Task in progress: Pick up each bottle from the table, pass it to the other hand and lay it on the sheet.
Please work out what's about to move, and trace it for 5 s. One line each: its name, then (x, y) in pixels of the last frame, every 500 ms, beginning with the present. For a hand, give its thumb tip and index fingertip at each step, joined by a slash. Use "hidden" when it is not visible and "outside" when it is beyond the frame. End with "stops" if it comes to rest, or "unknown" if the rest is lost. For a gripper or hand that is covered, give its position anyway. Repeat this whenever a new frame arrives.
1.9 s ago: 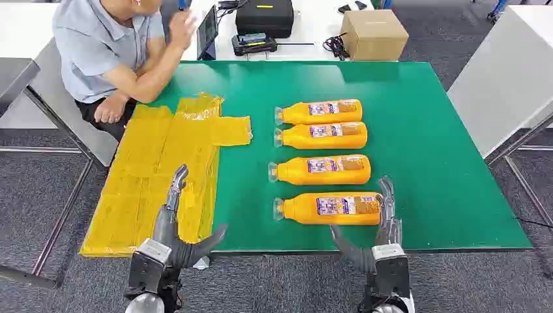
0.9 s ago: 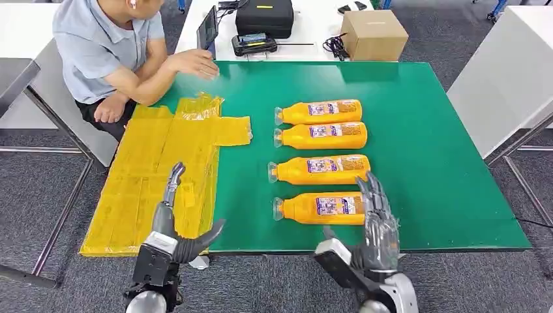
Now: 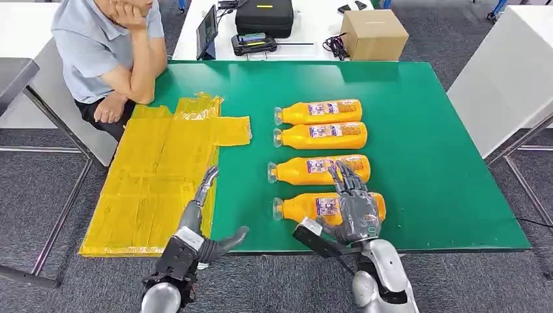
orange detergent bottle: (331, 208) (331, 208) (331, 208) (331, 208) (330, 206) (330, 206) (321, 208) (317, 209) (319, 207) (323, 200) (320, 199)
left robot hand: (247, 227)/(216, 168) (251, 230)/(223, 169) (248, 228)/(219, 168) (247, 227)/(216, 165) (249, 228)/(219, 164) (250, 229)/(222, 164) (252, 230)/(224, 164) (253, 230)/(225, 164) stops
right robot hand: (318, 218)/(332, 167) (320, 232)/(329, 183) (333, 235)/(345, 187) (337, 233)/(351, 187) (337, 231)/(351, 187) (336, 229)/(350, 186) (324, 228)/(339, 185) (318, 228)/(333, 184) (320, 226)/(334, 184) (328, 219)/(338, 184) (331, 219)/(335, 186)
seated person's right hand: (137, 9)/(120, 4) (181, 34)/(193, 30) (185, 40)/(195, 43) (147, 17)/(135, 14) (139, 17)/(121, 12) (140, 21)/(121, 14) (141, 21)/(122, 14) (141, 21)/(123, 14) (142, 22)/(124, 15) stops

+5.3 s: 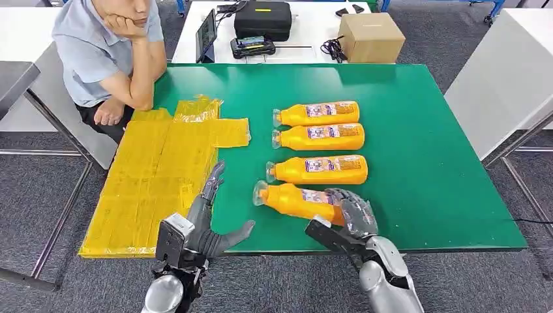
orange detergent bottle: (312, 204) (296, 195) (280, 186) (264, 177) (246, 184) (228, 192) (218, 191) (214, 186) (213, 187) (203, 191) (182, 191)
left robot hand: (253, 222)/(223, 163) (250, 222)/(221, 170) (246, 222)/(218, 177) (243, 221)/(216, 184) (242, 215)/(216, 174) (242, 208)/(215, 163) (242, 202)/(207, 164) (241, 197)/(194, 173) (229, 203)/(201, 174) (208, 209)/(208, 169) (190, 208)/(191, 171)
right robot hand: (328, 225)/(327, 190) (313, 217)/(314, 180) (297, 209)/(301, 169) (282, 201)/(289, 158) (271, 211)/(270, 166) (259, 220)/(250, 173) (256, 227)/(246, 178) (258, 231)/(250, 181) (259, 233)/(264, 181) (260, 232)/(279, 178) (261, 230)/(281, 175)
second person's hand: outside outside outside outside outside outside outside outside outside (543, 177)/(519, 187) (532, 176)/(507, 186)

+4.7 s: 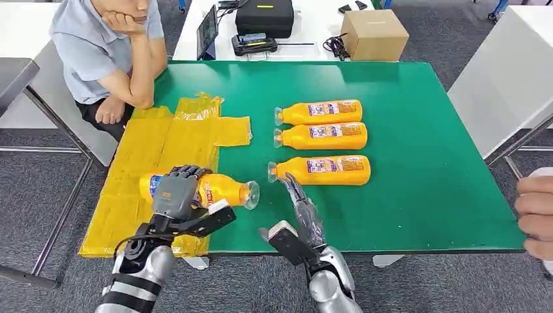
orange detergent bottle: (196, 190) (173, 192) (168, 188) (166, 185) (166, 185) (166, 185) (166, 185) (166, 185) (166, 185) (172, 156) (178, 127)
orange detergent bottle: (321, 170) (321, 170) (321, 170) (321, 170) (321, 170) (321, 170) (321, 170) (327, 186) (328, 194) stops
left robot hand: (203, 208)/(203, 169) (181, 208)/(182, 173) (186, 201)/(182, 164) (189, 196)/(183, 159) (195, 197)/(193, 159) (208, 201)/(217, 157) (216, 192)/(222, 147) (216, 201)/(162, 147) (213, 209)/(159, 151) (219, 210)/(168, 150) (226, 210)/(177, 148)
right robot hand: (262, 232)/(282, 176) (260, 229)/(281, 174) (260, 230)/(280, 175) (260, 229)/(281, 175) (263, 228)/(284, 175) (267, 228)/(290, 176) (281, 227)/(297, 172) (308, 212)/(315, 163) (327, 219)/(329, 171) (331, 216)/(336, 171) (336, 213)/(342, 171)
seated person's right hand: (140, 21)/(123, 14) (140, 21)/(123, 14) (142, 23)/(124, 17) (143, 25)/(126, 19) (143, 23)/(126, 17) (141, 18)/(124, 12) (262, 136)/(276, 146) (287, 178)/(284, 192) (276, 167)/(279, 183) (240, 138)/(246, 148) (204, 109)/(214, 113)
second person's hand: (543, 177)/(519, 187) (524, 176)/(499, 185) (522, 174)/(497, 184) (521, 174)/(496, 183) outside outside outside outside outside outside outside

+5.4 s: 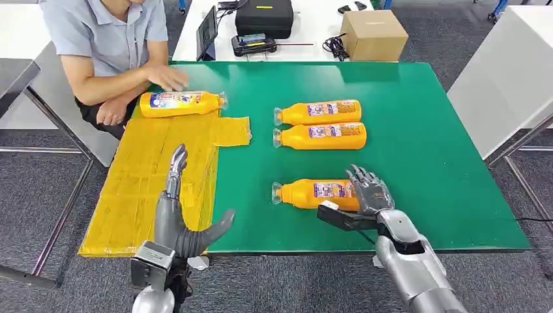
orange detergent bottle: (328, 194) (327, 194) (333, 190) (332, 185) (310, 173) (265, 162) (234, 169) (224, 171) (223, 170) (222, 169) (209, 173)
left robot hand: (232, 211)/(184, 147) (239, 212)/(193, 146) (244, 213)/(200, 147) (238, 207)/(193, 147) (237, 205)/(197, 156) (247, 207)/(217, 170) (252, 198)/(218, 166) (249, 189)/(213, 163) (246, 188)/(209, 163) (244, 185)/(204, 164) (226, 191)/(208, 158)
right robot hand: (340, 211)/(347, 170) (335, 210)/(340, 169) (343, 206)/(346, 174) (344, 207)/(346, 174) (323, 200)/(325, 163) (278, 190)/(279, 150) (252, 201)/(249, 156) (242, 209)/(237, 160) (237, 214)/(236, 159) (234, 219)/(237, 157) (254, 216)/(263, 157)
seated person's right hand: (175, 86)/(188, 85) (126, 4)/(111, 2) (143, 14)/(128, 9) (146, 20)/(132, 14) (146, 21)/(131, 16) (147, 19)/(132, 13) (150, 15)/(133, 12) (150, 11)/(133, 10) (144, 13)/(127, 8) (140, 15)/(123, 8) (140, 17)/(123, 10)

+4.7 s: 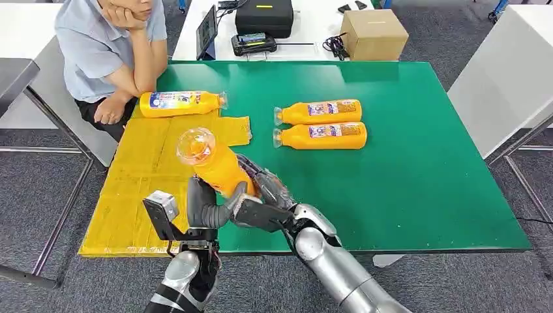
orange detergent bottle: (221, 169) (200, 176) (170, 180) (169, 191) (169, 189) (169, 187) stops
orange detergent bottle: (322, 136) (322, 136) (322, 136) (322, 136) (322, 136) (322, 136) (322, 136) (323, 141) (325, 155) (325, 187) (323, 199)
left robot hand: (244, 183)/(202, 164) (213, 195)/(213, 153) (184, 195)/(184, 158) (180, 205)/(182, 172) (186, 204)/(188, 168) (201, 200)/(203, 161) (216, 197)/(218, 154) (231, 199)/(224, 150) (245, 209)/(216, 152) (258, 223)/(220, 158) (257, 231)/(224, 166)
right robot hand: (233, 220)/(238, 156) (268, 213)/(279, 158) (274, 211)/(293, 158) (279, 214)/(300, 162) (279, 214)/(300, 162) (278, 214)/(298, 162) (276, 213)/(296, 161) (283, 210)/(308, 160) (304, 202)/(341, 157) (327, 201)/(362, 154) (329, 223)/(343, 173)
seated person's right hand: (140, 16)/(122, 9) (141, 17)/(124, 10) (142, 17)/(126, 11) (144, 18)/(128, 12) (145, 18)/(129, 12) (145, 17)/(129, 11) (146, 15)/(129, 9) (175, 43)/(161, 41) (249, 117)/(240, 124) (291, 188)/(283, 201) (255, 182)/(252, 200)
second person's hand: outside outside (528, 172)/(503, 184) (514, 172)/(488, 184) (510, 176)/(484, 188) outside outside outside outside outside outside

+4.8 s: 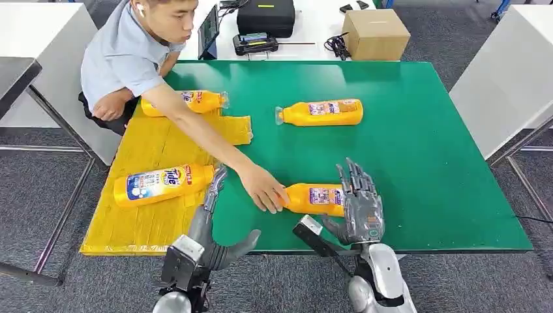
orange detergent bottle: (168, 184) (168, 184) (170, 163) (172, 142) (173, 130) stops
orange detergent bottle: (323, 199) (323, 198) (323, 198) (322, 197) (324, 195) (331, 189) (333, 186) (284, 179) (250, 177) (240, 179) (235, 180)
left robot hand: (258, 231)/(225, 166) (255, 231)/(222, 166) (261, 233)/(231, 169) (268, 236)/(239, 173) (276, 239)/(251, 176) (281, 236)/(259, 174) (266, 208)/(232, 160) (266, 207)/(232, 165) (263, 204)/(229, 169) (257, 199)/(222, 171) (253, 195)/(218, 172)
right robot hand: (323, 216)/(340, 165) (338, 233)/(347, 185) (338, 226)/(347, 180) (337, 219)/(346, 174) (340, 212)/(347, 172) (349, 208)/(352, 175) (355, 214)/(357, 178) (304, 212)/(308, 173) (267, 215)/(272, 173) (254, 222)/(260, 178) (250, 221)/(257, 178)
seated person's right hand: (288, 195)/(283, 208) (206, 162)/(206, 188) (178, 101)/(173, 116) (151, 40)/(140, 44) (142, 6)/(127, 4) (156, 13)/(140, 12) (151, 16)/(135, 14) (148, 16)/(132, 13) (146, 16)/(129, 12) stops

